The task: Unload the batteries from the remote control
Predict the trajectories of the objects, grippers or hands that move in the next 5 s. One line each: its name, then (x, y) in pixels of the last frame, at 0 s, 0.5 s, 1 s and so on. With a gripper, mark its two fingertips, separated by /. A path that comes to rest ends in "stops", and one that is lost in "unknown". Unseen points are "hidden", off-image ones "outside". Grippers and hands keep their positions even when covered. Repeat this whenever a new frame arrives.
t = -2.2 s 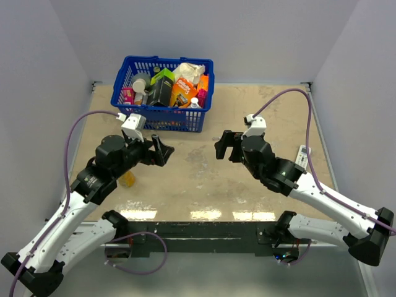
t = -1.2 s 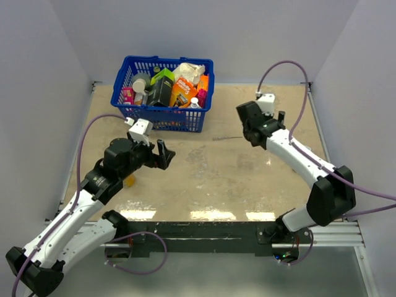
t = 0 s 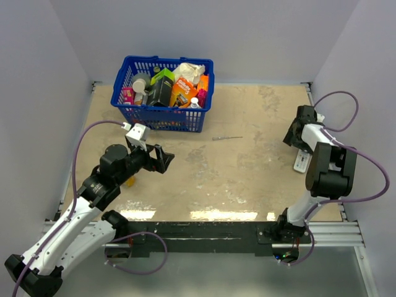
white and grey remote control: (303, 159) (303, 159) (292, 157) (280, 154) (257, 155) (221, 163) (207, 168) (201, 170) stops
robot's left gripper: (155, 147)/(173, 154) (154, 147)/(173, 154) (153, 146)/(172, 154) (151, 145)/(170, 153) (148, 144)/(167, 152) (154, 147)/(171, 154) (174, 147)/(188, 152) (188, 149)/(199, 150) (190, 153)/(198, 153) (193, 159)/(198, 158) (192, 161)/(194, 160)
robot's right gripper: (292, 145)/(312, 154) (293, 147)/(312, 157) (290, 149)/(309, 158) (286, 148)/(297, 154) (254, 148)/(263, 152) (214, 157)/(221, 157) (202, 164)/(206, 159) (196, 167)/(199, 161) (194, 166)/(198, 161) (193, 167)/(198, 162) (196, 163)/(205, 154)

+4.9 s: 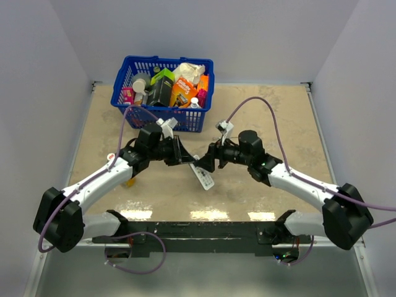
white and grey remote control: (202, 173) (197, 160) (193, 155) (190, 158) (188, 160) (182, 170) (181, 181) (187, 190) (191, 190) (197, 185) (204, 186)
robot's left gripper: (192, 161)/(194, 160) (189, 146)/(191, 145) (182, 147)/(184, 145) (179, 149)/(181, 148) (177, 152)/(179, 150) (169, 155)/(184, 148) (159, 141)/(178, 137) (150, 140)/(170, 141) (148, 148)/(168, 152) (148, 146)/(168, 151) (147, 145)/(167, 151)
robot's right gripper: (195, 163)/(205, 155) (191, 171)/(202, 158) (192, 173)/(201, 162) (195, 167)/(200, 161) (194, 167)/(198, 163) (188, 176)/(192, 171) (187, 190)/(191, 186) (194, 202)/(197, 198) (198, 201)/(201, 197) (200, 195)/(204, 192) (210, 191)/(215, 192)

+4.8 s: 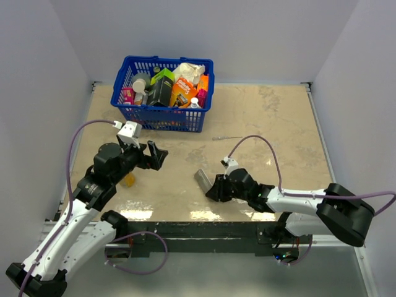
white and grey remote control: (205, 184) (201, 189) (195, 192) (195, 192) (197, 190) (199, 188) hidden (210, 174) (216, 173) stops
robot's left gripper: (147, 145)/(167, 151) (146, 145)/(166, 150) (140, 144)/(161, 148) (117, 142)/(140, 142) stops
robot's right gripper: (207, 194)/(210, 193) (212, 187)/(219, 188) (198, 186)/(208, 182) (185, 209)/(195, 197) (185, 203)/(195, 193) (191, 193)/(201, 185) (199, 188)/(205, 184) (206, 177)/(211, 175) (216, 170)/(219, 171) (221, 171)/(226, 172) (216, 175)/(221, 176)

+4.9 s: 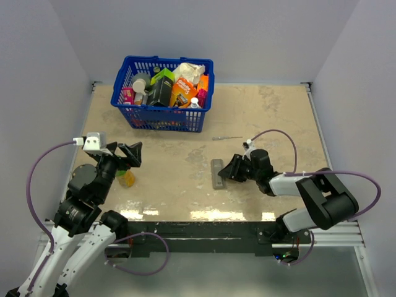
white and grey remote control: (218, 174) (212, 176) (210, 177) (210, 177) (210, 177) (210, 177) (210, 177) (210, 177) (210, 177) (210, 173) (207, 166)
robot's left gripper: (118, 142)/(140, 142) (118, 142)/(141, 142) (118, 142)/(141, 143) (117, 143)/(140, 144) (118, 143)/(141, 145) (120, 143)/(143, 145) (120, 143)/(142, 144) (119, 143)/(141, 144) (122, 143)/(143, 145) (151, 144)/(166, 148) (177, 159)/(189, 161)
robot's right gripper: (218, 173)/(223, 174) (212, 166)/(219, 166) (228, 126)/(238, 124) (227, 133)/(234, 127) (222, 136)/(229, 130) (227, 130)/(236, 127) (205, 154)/(221, 154) (203, 167)/(220, 169) (205, 169)/(216, 171) (206, 165)/(216, 167) (204, 152)/(213, 156)

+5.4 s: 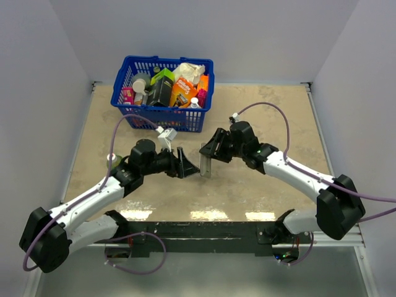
white and grey remote control: (205, 160) (205, 161) (206, 162) (206, 162) (206, 162) (205, 167) (203, 175) (199, 181) (197, 184) stops
robot's left gripper: (189, 167)/(199, 170) (195, 173)/(203, 175) (198, 174)/(203, 176) (200, 175)/(205, 176) (203, 176)/(205, 177) (201, 179)/(203, 179) (197, 187)/(199, 186) (192, 192)/(195, 191) (192, 195)/(194, 194) stops
robot's right gripper: (201, 151)/(210, 155) (202, 151)/(210, 156) (202, 153)/(210, 158) (202, 152)/(210, 157) (203, 152)/(211, 156) (205, 152)/(220, 158) (213, 158)/(231, 156) (204, 180)/(215, 170) (203, 188)/(210, 180) (202, 191)/(208, 182) (200, 197)/(205, 188)

